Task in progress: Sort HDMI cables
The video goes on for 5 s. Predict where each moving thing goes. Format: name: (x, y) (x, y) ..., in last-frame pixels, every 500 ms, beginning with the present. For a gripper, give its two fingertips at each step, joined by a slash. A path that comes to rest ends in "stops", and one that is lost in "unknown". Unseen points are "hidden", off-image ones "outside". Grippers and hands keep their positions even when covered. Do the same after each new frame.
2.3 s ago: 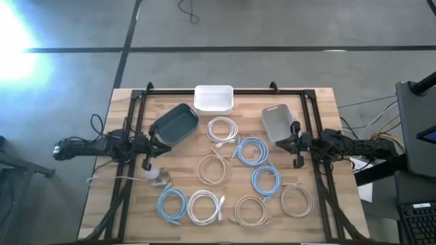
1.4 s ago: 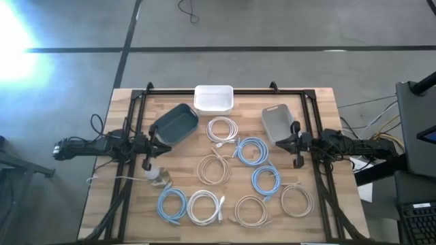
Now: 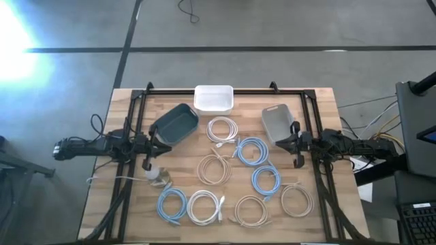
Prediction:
coiled blue cable: (252, 151) (252, 151) (252, 151) (252, 151) (252, 151) (251, 151) (246, 146) (239, 135) (226, 116) (218, 117) (217, 117)
coiled white cable: (222, 130) (222, 130) (222, 130) (222, 130) (222, 130) (222, 130) (216, 130) (213, 130) stops
robot's left gripper: (172, 149)/(172, 150) (171, 142)/(170, 143) (171, 136)/(171, 137) (171, 131)/(172, 139) (171, 125)/(173, 132) (172, 125)/(174, 132) (172, 125)/(174, 132) (172, 126)/(173, 132) (176, 126)/(177, 131) (190, 127)/(193, 131) (202, 124)/(205, 129)
robot's right gripper: (276, 144)/(276, 143) (277, 142)/(277, 141) (282, 129)/(282, 126) (263, 135)/(264, 127) (246, 155)/(247, 148) (242, 162)/(244, 156) (242, 160)/(243, 158) (240, 155)/(240, 155) (220, 132)/(220, 132) (212, 132)/(212, 131) (213, 132)/(213, 131)

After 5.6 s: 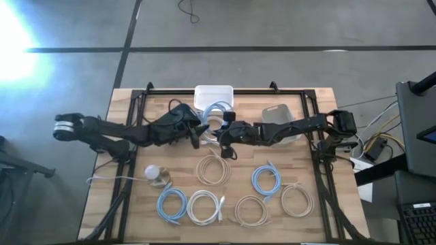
coiled blue cable: (215, 118) (210, 117) (205, 117) (195, 118) (184, 120) (176, 125) (178, 125) (169, 117) (170, 123) stops
robot's left gripper: (206, 119)/(209, 124) (208, 121)/(209, 123) (194, 118)/(196, 120) (190, 121)/(192, 122) (180, 113)/(182, 115) (165, 126)/(167, 127) (170, 125)/(171, 127) (158, 116)/(160, 118) (163, 125)/(164, 127) (157, 118)/(163, 123) (152, 112)/(158, 117)
robot's right gripper: (212, 134)/(212, 133) (213, 135)/(213, 132) (212, 140)/(212, 134) (206, 150)/(205, 144) (205, 146)/(205, 140) (213, 140)/(213, 134) stops

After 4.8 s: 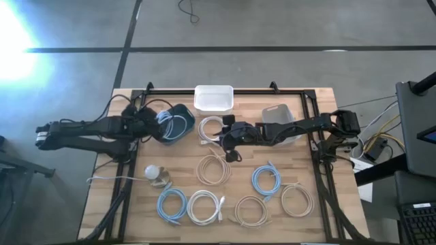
coiled blue cable: (172, 204) (172, 204) (172, 204) (172, 204) (172, 204) (172, 205) (172, 207) (178, 206) (185, 176) (181, 143) (174, 118)
robot's left gripper: (153, 113)/(159, 118) (157, 111)/(163, 117) (176, 123)/(179, 130) (187, 161)/(186, 168) (183, 189)/(181, 195) (183, 190)/(181, 197) (179, 194)/(178, 200) (182, 196)/(182, 198) (183, 164)/(183, 165) (185, 121)/(185, 122) (169, 112)/(169, 113)
robot's right gripper: (214, 140)/(214, 136) (214, 141)/(214, 136) (215, 147)/(214, 140) stops

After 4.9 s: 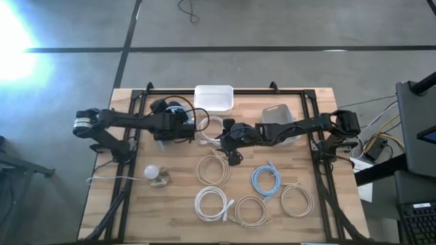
coiled blue cable: (175, 118) (170, 120) (165, 123) (162, 123) (159, 124) (158, 124) (159, 124) stops
robot's left gripper: (171, 112)/(171, 113) (165, 111)/(166, 111) (159, 114)/(160, 114) (152, 113)/(153, 113) (159, 109)/(161, 111) (160, 112)/(163, 115) (161, 107)/(165, 111) (180, 108)/(182, 113) (196, 120)/(196, 126) (192, 122)/(193, 128) (191, 124)/(192, 129)
robot's right gripper: (216, 149)/(215, 139) (217, 149)/(216, 140) (217, 149)/(216, 140) (217, 149)/(216, 140) (217, 149)/(216, 140) (217, 149)/(216, 140) (217, 150)/(216, 140) (218, 149)/(217, 139) (218, 132)/(219, 123) (212, 129)/(214, 121) (206, 136)/(207, 129)

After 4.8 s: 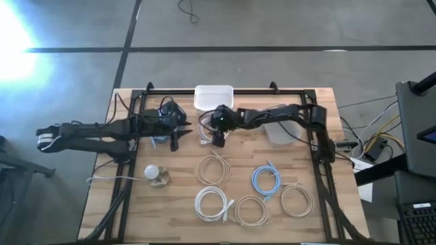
coiled white cable: (213, 130) (213, 130) (213, 130) (213, 129) (214, 114) (213, 93) (213, 89) (213, 92) (213, 96) stops
robot's right gripper: (208, 134)/(210, 127) (208, 136)/(210, 129) (210, 142)/(212, 135) (214, 142)/(214, 138) (215, 139)/(215, 137) (207, 105)/(208, 103) (206, 102)/(207, 100) (207, 102)/(210, 98) (207, 110)/(210, 104) (213, 144)/(215, 138) (217, 161)/(219, 155)

